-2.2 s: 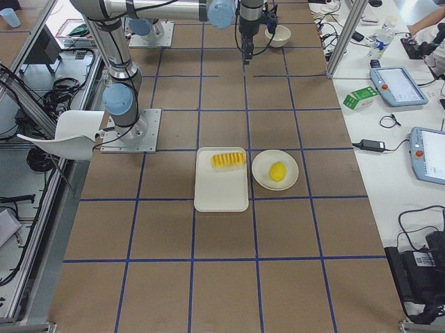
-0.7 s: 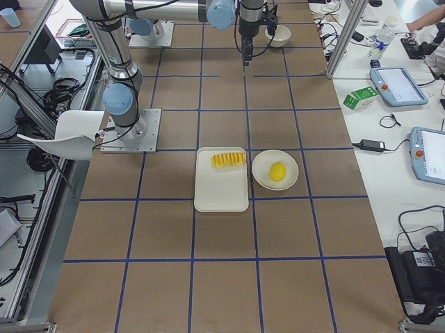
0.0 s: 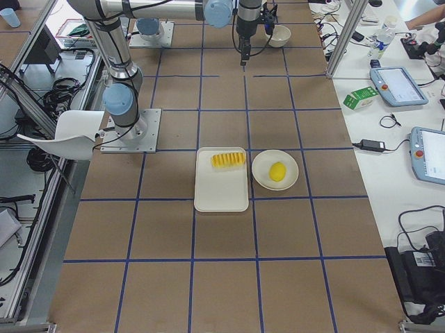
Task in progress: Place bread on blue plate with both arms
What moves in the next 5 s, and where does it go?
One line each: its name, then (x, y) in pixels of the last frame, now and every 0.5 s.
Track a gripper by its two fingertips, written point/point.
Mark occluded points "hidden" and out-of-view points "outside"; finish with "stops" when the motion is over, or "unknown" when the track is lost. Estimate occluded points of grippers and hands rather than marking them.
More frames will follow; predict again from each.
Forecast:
yellow ridged bread: (228, 160) (228, 160) (228, 160) (228, 160) (228, 160) (228, 160) (228, 160) (228, 159) (230, 156) (236, 145) (246, 124)
left gripper: (243, 66)/(244, 61) (237, 94)/(239, 88) (232, 122)/(235, 116) (228, 142)/(231, 135) (227, 155)/(229, 147) (225, 167)/(227, 159) (226, 166)/(227, 159) (227, 164)/(228, 158) (229, 160)/(230, 154) (234, 149)/(235, 143) (243, 127)/(245, 122)

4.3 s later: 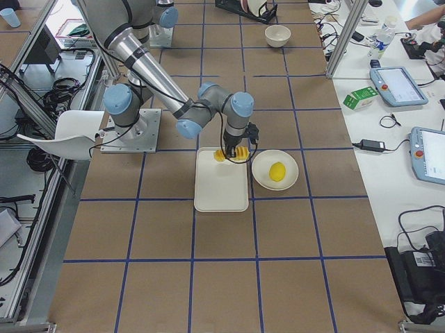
yellow ridged bread: (232, 154) (242, 132) (252, 111) (256, 93) (255, 81) (253, 74) (249, 73) (249, 61) (250, 61) (250, 64) (250, 68)
blue plate: hidden hidden hidden hidden (255, 56) (255, 60) (254, 68) stops
left gripper: (230, 157)/(232, 152) (240, 136)/(241, 130) (249, 115)/(250, 109) (253, 98)/(255, 92) (252, 85)/(254, 79) (250, 78)/(251, 73) (247, 76)/(249, 71) (247, 64)/(249, 60) (249, 64)/(250, 60) (250, 67)/(251, 62) (251, 70)/(252, 65)
right gripper: outside outside outside outside (254, 47)/(254, 44) (254, 51)/(254, 48) (253, 59)/(253, 55) (253, 46)/(253, 42) outside outside outside

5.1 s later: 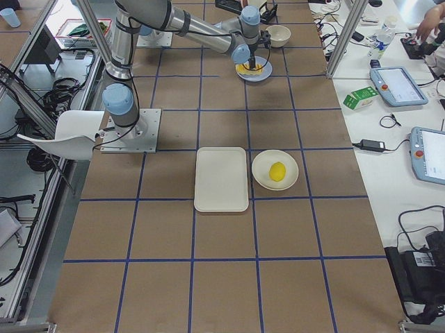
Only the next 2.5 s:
left gripper: (252, 71)/(252, 66) (252, 66)/(253, 61) (252, 60)/(253, 55) (251, 57)/(253, 52) (250, 60)/(252, 55) (249, 63)/(251, 58)

